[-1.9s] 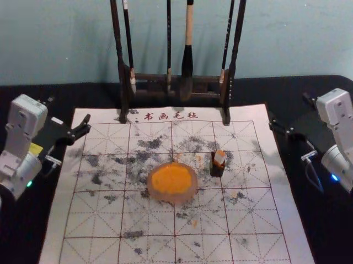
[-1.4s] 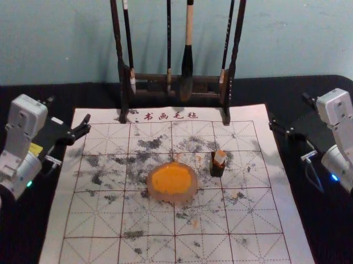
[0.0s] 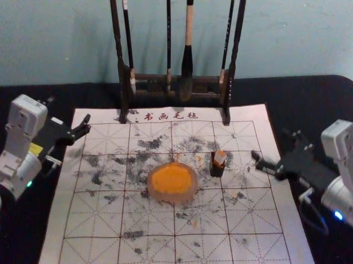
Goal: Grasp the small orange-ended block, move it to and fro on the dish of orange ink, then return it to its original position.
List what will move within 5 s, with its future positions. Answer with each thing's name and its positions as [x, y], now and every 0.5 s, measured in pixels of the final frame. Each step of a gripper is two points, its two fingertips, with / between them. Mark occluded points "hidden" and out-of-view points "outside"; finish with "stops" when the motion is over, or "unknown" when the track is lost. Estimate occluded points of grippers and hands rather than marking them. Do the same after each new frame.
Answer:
small orange-ended block: [218, 161] [218, 161] [218, 161] [218, 161] [218, 161] [218, 161] [219, 160] [222, 153] [225, 129] [202, 128] [183, 144]
robot's right gripper: [254, 151]/[282, 129] [224, 172]/[249, 148] [210, 163]/[235, 141] [205, 162]/[229, 140] [204, 162]/[229, 140] [207, 159]/[225, 142] [214, 153]/[220, 148] [217, 148]/[220, 145] [224, 118]/[227, 115] [196, 116]/[199, 113] [176, 139]/[178, 135]

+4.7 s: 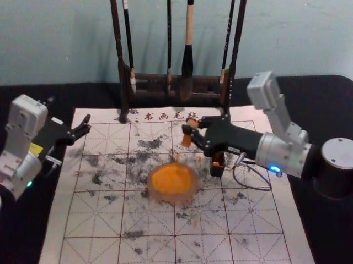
small orange-ended block: [189, 133] [178, 152] [175, 155] [172, 159] [171, 161] [174, 159] [177, 165] [175, 172] [167, 174] [165, 166] [173, 161]
robot's right gripper: [184, 124]/[187, 121] [173, 144]/[175, 140] [168, 152]/[170, 148] [165, 153]/[167, 149] [164, 153]/[166, 149] [167, 150]/[169, 147] [173, 153]/[175, 149] [169, 163]/[171, 160] [160, 167]/[162, 163] [158, 157]/[160, 153] [168, 151]/[170, 147]

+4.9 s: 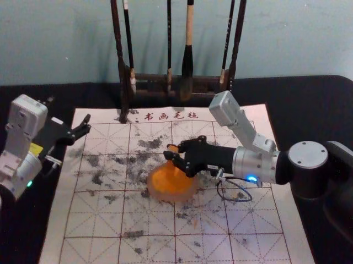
small orange-ended block: [172, 160] [177, 164] [175, 172] [167, 172] [169, 163] [177, 160] [181, 166] [176, 173] [167, 174] [169, 168] [174, 162]
robot's right gripper: [166, 151]/[168, 148] [174, 154]/[176, 150] [170, 166]/[172, 162] [159, 165]/[161, 161] [162, 152]/[164, 148] [171, 149]/[173, 145] [176, 156]/[179, 152] [170, 167]/[172, 163] [160, 166]/[162, 162] [162, 156]/[164, 152] [169, 152]/[171, 149]

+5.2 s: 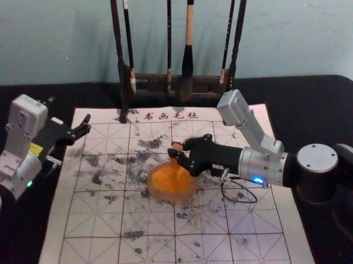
small orange-ended block: [176, 157] [192, 133] [218, 131] [224, 145] [223, 148] [222, 152] [220, 156] [220, 157] [220, 159] [218, 160] [217, 162]
robot's right gripper: [170, 149]/[172, 145] [186, 121]/[189, 118] [214, 122]/[217, 119] [220, 135]/[223, 132] [220, 139]/[223, 136] [218, 141]/[222, 138] [217, 146]/[220, 144] [216, 149]/[220, 146] [216, 149]/[220, 146] [209, 152]/[224, 141] [205, 157]/[230, 137]

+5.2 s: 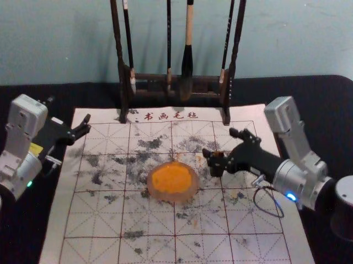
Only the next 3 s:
robot's right gripper: [204, 150]/[230, 130] [233, 104]/[264, 87] [244, 132]/[274, 118] stops

